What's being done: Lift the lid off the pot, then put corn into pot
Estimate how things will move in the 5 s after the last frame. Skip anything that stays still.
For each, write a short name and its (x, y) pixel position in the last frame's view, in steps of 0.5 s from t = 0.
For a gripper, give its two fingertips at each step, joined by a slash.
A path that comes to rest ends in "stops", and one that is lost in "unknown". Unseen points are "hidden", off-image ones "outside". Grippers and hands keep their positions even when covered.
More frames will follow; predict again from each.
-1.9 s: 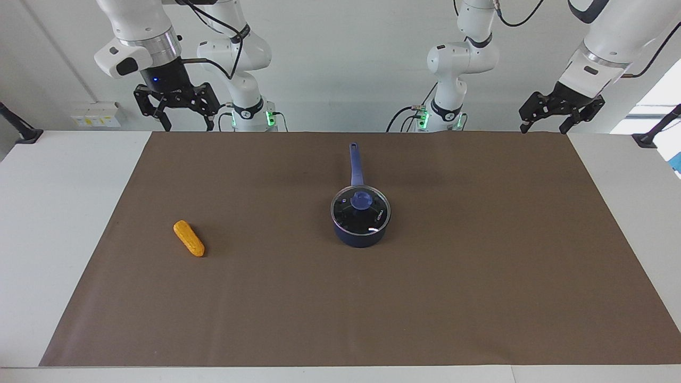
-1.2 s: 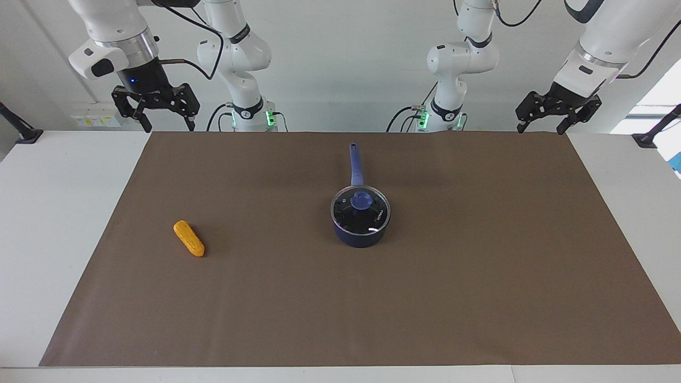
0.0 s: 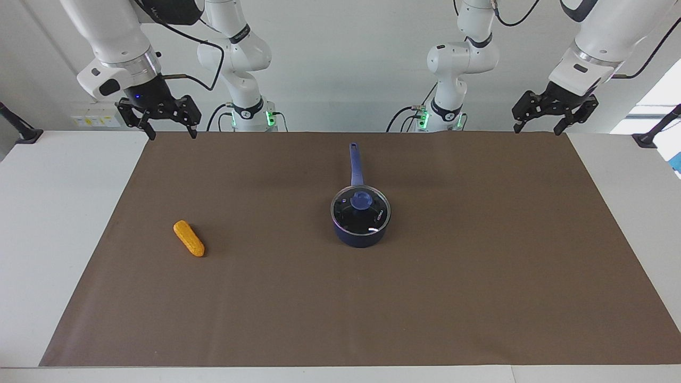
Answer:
robot's left gripper: (517, 131)/(554, 133) (479, 144)/(517, 150) (443, 162)/(478, 170) (408, 176)/(442, 183) (372, 189)/(404, 192) (356, 199)/(387, 200) (349, 200)/(379, 200) (347, 201)/(378, 202) (348, 204)/(378, 204) (351, 205)/(372, 205) (351, 202)/(372, 201)
robot's right gripper: (153, 139)/(192, 137) (156, 176)/(192, 169) (169, 224)/(201, 210) (173, 242)/(201, 225) (173, 244)/(200, 226) (176, 246)/(202, 228) (185, 244)/(197, 235) (193, 243)/(204, 236) (194, 243)/(205, 237) (194, 240)/(205, 234) (191, 223)/(203, 218)

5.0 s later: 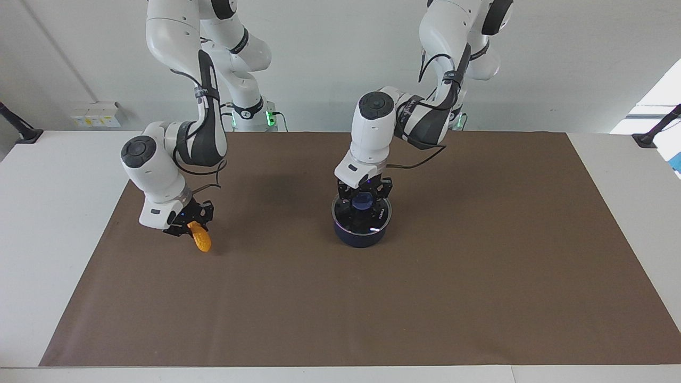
yellow corn cob: (200, 235) (206, 195) (247, 195) (300, 202) (350, 211) (362, 216) stops
glass lid with blue knob: (362, 210) (388, 200) (450, 199) (496, 197) (501, 193) (515, 204) (518, 212) stops
robot's left gripper: (351, 203)/(372, 202) (377, 194)/(400, 192) (440, 192)/(464, 192) (492, 190)/(515, 192) (495, 187)/(517, 190) (512, 198)/(533, 201) (516, 210)/(536, 213) (512, 210)/(540, 214) (520, 209)/(549, 213) (523, 196)/(554, 197) (517, 171)/(549, 170)
robot's right gripper: (191, 224)/(203, 219) (201, 192)/(214, 188) (244, 192)/(257, 191) (294, 197)/(307, 196) (344, 208)/(357, 208) (355, 214)/(367, 213) (354, 215)/(366, 214) (356, 218)/(367, 218) (355, 219)/(366, 219) (348, 219)/(375, 217) (341, 217)/(372, 215)

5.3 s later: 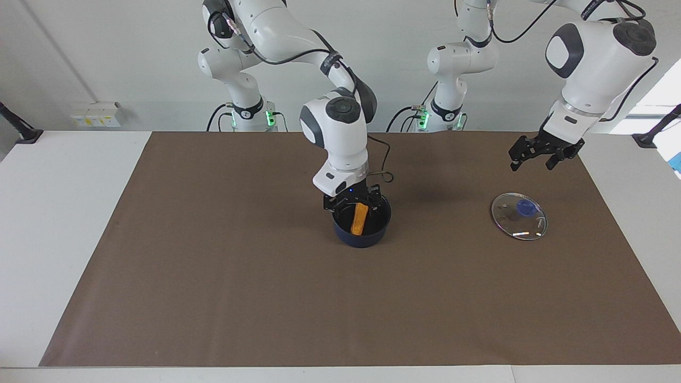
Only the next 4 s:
robot's left gripper: (516, 159)/(549, 157) (522, 139)/(557, 137) (516, 140)/(551, 139) (515, 140)/(550, 139) (520, 139)/(555, 140) (517, 139)/(553, 141) (519, 139)/(555, 141) (524, 141)/(561, 143) (527, 146)/(565, 148)
robot's right gripper: (321, 210)/(354, 209) (270, 199)/(305, 198) (211, 178)/(249, 177) (182, 153)/(221, 152) (155, 125)/(196, 124) (149, 122)/(189, 122) (144, 119)/(184, 118) stops

